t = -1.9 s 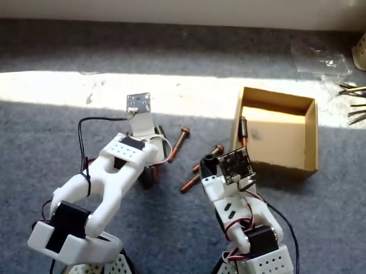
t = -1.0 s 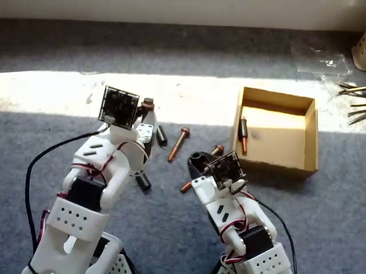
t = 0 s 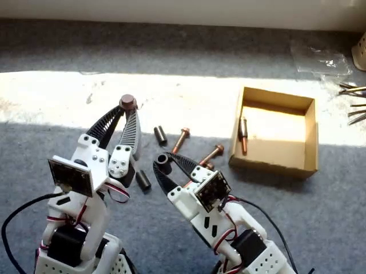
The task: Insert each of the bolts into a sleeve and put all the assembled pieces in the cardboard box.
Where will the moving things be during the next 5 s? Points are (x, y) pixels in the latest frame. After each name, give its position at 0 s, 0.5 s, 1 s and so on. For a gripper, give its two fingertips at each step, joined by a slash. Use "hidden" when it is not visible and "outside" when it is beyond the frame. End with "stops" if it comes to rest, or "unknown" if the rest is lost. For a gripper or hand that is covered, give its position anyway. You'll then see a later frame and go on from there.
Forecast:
copper bolt: (133, 118) (134, 115) (143, 117) (161, 126) (169, 132) (170, 134) (171, 136) (171, 137) (172, 140) (173, 149) (174, 155)
black sleeve: (164, 163) (170, 158) (173, 155) stops
left gripper: (122, 106)/(134, 107) (123, 104)/(135, 105) (132, 107)/(145, 107) (151, 116)/(163, 116) (160, 121)/(172, 122) (163, 124)/(174, 125) (164, 126)/(176, 128) (164, 126)/(176, 128) (165, 129)/(177, 132) (167, 140)/(179, 143) (165, 140)/(185, 147)
right gripper: (154, 162)/(168, 153) (160, 156)/(174, 147) (164, 153)/(178, 144) (164, 154)/(178, 146) stops

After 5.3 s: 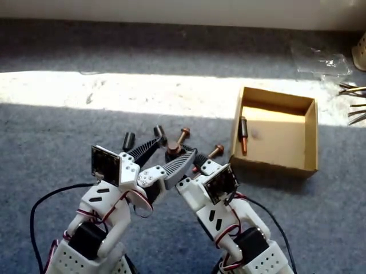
copper bolt: (177, 158) (177, 158) (203, 148) (230, 138) (257, 128) (257, 131) (258, 134) (258, 136) stops
black sleeve: (176, 156) (176, 156) (203, 145) (230, 134) (257, 123) (257, 126) (257, 128) stops
left gripper: (162, 137)/(196, 150) (117, 109)/(138, 108) (116, 114)/(132, 114) (116, 119)/(126, 119) (116, 124)/(120, 125) (116, 124)/(119, 125) (116, 124)/(119, 125) (114, 124)/(117, 124) (109, 122)/(112, 123) (104, 121)/(107, 121) (91, 121)/(94, 121)
right gripper: (166, 154)/(181, 145) (166, 154)/(181, 145) (193, 142)/(208, 136) (220, 131)/(235, 128) (247, 120)/(262, 119) (249, 124)/(263, 124) (251, 128)/(264, 128) (242, 131)/(254, 130) (217, 133)/(230, 130) (192, 135)/(205, 129) (165, 150)/(176, 142)

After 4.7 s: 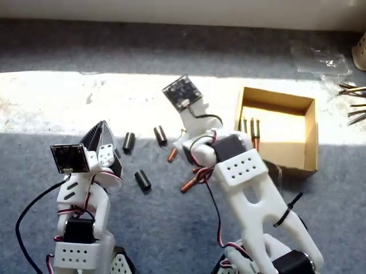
left gripper: (102, 120)/(105, 120) (83, 122)/(86, 121) (75, 122)/(79, 122) (73, 122)/(76, 121) (70, 122)/(73, 121) (70, 122)/(73, 121) (70, 122)/(73, 121) (68, 122)/(71, 121) (65, 122)/(68, 122) (62, 123)/(65, 122) (52, 125)/(55, 125)
right gripper: (182, 136)/(196, 129) (153, 159)/(163, 150) (143, 170)/(152, 160) (141, 174)/(151, 165) (139, 179)/(149, 170) (138, 179)/(150, 170) (138, 180)/(151, 171) (135, 181)/(149, 171) (131, 182)/(145, 171) (127, 184)/(141, 171) (126, 186)/(141, 173)

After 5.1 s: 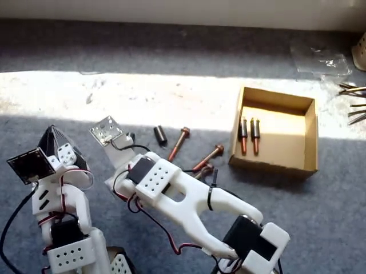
black sleeve: hidden hidden hidden hidden hidden hidden (183, 148) (189, 151) (199, 154) (209, 158) (210, 159)
left gripper: (50, 126)/(53, 125) (47, 124)/(51, 124) (47, 124)/(51, 124) (47, 124)/(51, 123) (47, 124)/(51, 123) (50, 123)/(53, 123) (53, 122)/(57, 122) (66, 123)/(70, 122) (85, 123)/(88, 123) (104, 124)/(107, 124) (128, 126)/(135, 128)
right gripper: (126, 186)/(141, 174) (131, 191)/(145, 178) (135, 188)/(150, 176) (137, 185)/(149, 177) (138, 183)/(148, 177) (149, 173)/(160, 166) (167, 157)/(179, 148) (181, 152)/(194, 145) (191, 156)/(205, 149) (202, 160)/(216, 154) (203, 162)/(217, 156)

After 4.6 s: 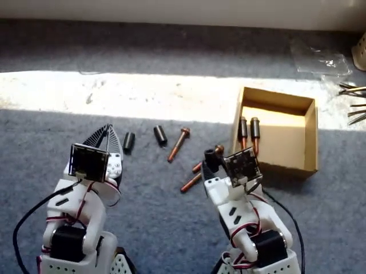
black sleeve: (211, 159) (210, 160) (209, 161) (208, 161) (208, 161) (208, 161) (208, 161) (206, 160) (196, 153) (181, 158) (178, 147)
copper bolt: (179, 144) (179, 144) (179, 144) (179, 144) (179, 144) (178, 143) (176, 140) hidden (158, 87) (136, 107) (134, 125)
left gripper: (108, 124)/(111, 124) (134, 126)/(141, 129) (160, 128)/(172, 134) (173, 131)/(187, 138) (177, 134)/(189, 140) (179, 133)/(187, 137) (177, 125)/(185, 129) (174, 96)/(182, 100) (161, 71)/(169, 75) (137, 90)/(148, 94) (128, 109)/(140, 111)
right gripper: (204, 161)/(218, 155) (202, 162)/(217, 156) (201, 162)/(216, 157) (201, 163)/(215, 158) (201, 163)/(215, 158) (201, 163)/(215, 158) (201, 163)/(215, 158) (199, 161)/(213, 156) (188, 155)/(202, 148) (173, 160)/(187, 152) (169, 148)/(184, 140)

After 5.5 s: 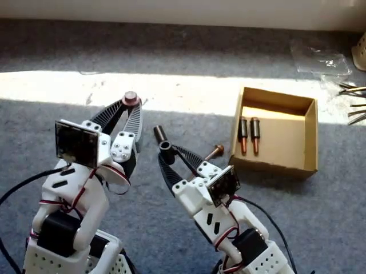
copper bolt: (134, 118) (128, 119) (123, 119) (121, 121) (138, 126) (152, 133) (155, 132) (159, 135) (160, 144) (157, 145) (163, 152)
left gripper: (125, 101)/(139, 102) (118, 102)/(132, 102) (110, 103)/(125, 102) (108, 106)/(123, 103) (126, 113)/(140, 112) (141, 120)/(155, 119) (144, 119)/(158, 118) (150, 122)/(163, 122) (151, 131)/(164, 131) (147, 134)/(160, 132) (156, 142)/(168, 141)

